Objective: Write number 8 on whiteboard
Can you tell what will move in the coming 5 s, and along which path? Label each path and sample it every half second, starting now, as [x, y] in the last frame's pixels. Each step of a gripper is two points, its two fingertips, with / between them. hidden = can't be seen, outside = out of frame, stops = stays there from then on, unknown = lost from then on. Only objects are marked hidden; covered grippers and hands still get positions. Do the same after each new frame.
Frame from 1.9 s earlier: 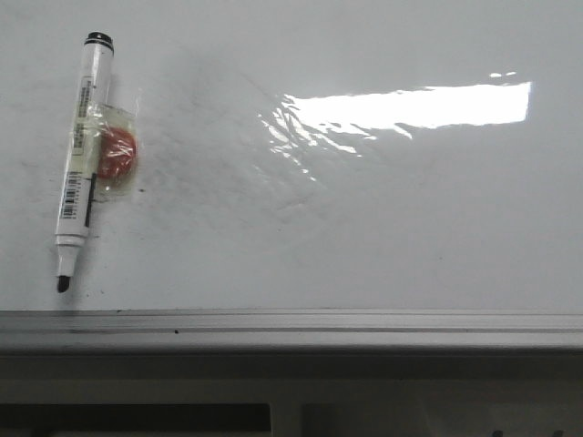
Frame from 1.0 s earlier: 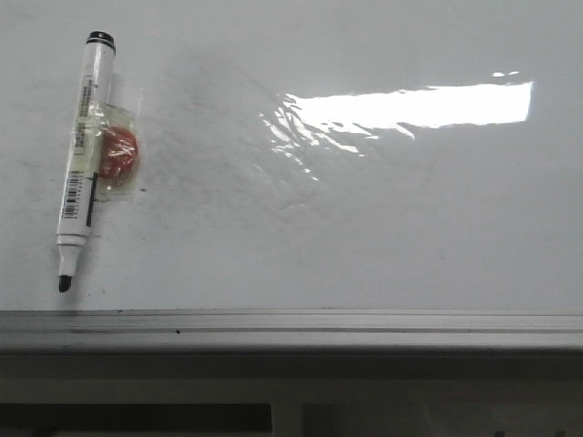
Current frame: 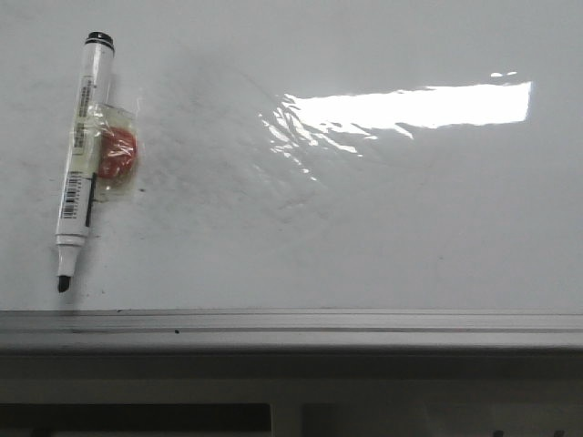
white marker with taped red magnet: [89, 158] [89, 158] [89, 158] [89, 158] [89, 158] [89, 158] [91, 158] [100, 160] [132, 161] [174, 147] [174, 143]
left gripper: outside outside outside outside outside [47, 157]/[38, 150] [77, 169]/[65, 161] [111, 192]/[95, 180] [129, 216]/[109, 192] [165, 215]/[141, 180] [168, 213]/[144, 176]
right gripper: outside outside outside outside outside outside outside outside outside [274, 55]/[327, 58] [170, 88]/[226, 89]

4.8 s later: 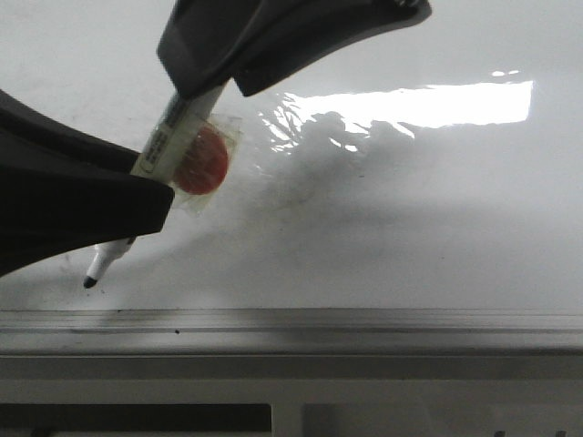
white marker with taped red magnet: [175, 144] [173, 143] [193, 102] [272, 0] [283, 0] [293, 0] [299, 0] [268, 0] [209, 35] [191, 48] [147, 97]
left gripper: [168, 210]/[144, 175] [168, 216]/[143, 177] [134, 153]/[112, 118] [25, 32]/[14, 17] [24, 35]/[14, 20] [24, 38]/[14, 24] [24, 60]/[14, 46] [41, 82]/[17, 55] [217, 129]/[189, 106] [204, 127]/[176, 109] [163, 161]/[139, 149]
right gripper: [174, 77]/[238, 80] [163, 103]/[210, 103] [168, 92]/[212, 94] outside outside outside outside outside outside outside [201, 5]/[308, 11]

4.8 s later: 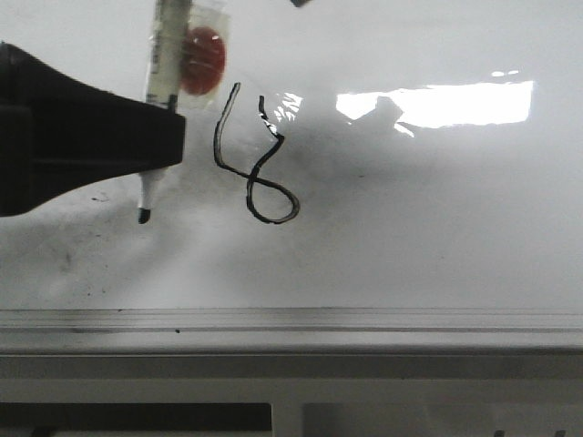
white marker with taped red magnet: [170, 67] [114, 141] [116, 141] stops
left gripper: [183, 140]/[157, 126] [134, 191]/[113, 184] [83, 130]/[69, 122] [33, 69]/[26, 60] [3, 32]/[0, 23] outside outside outside outside outside outside
right gripper: [187, 0]/[297, 2] [222, 13]/[324, 25] outside outside outside outside outside outside outside outside outside

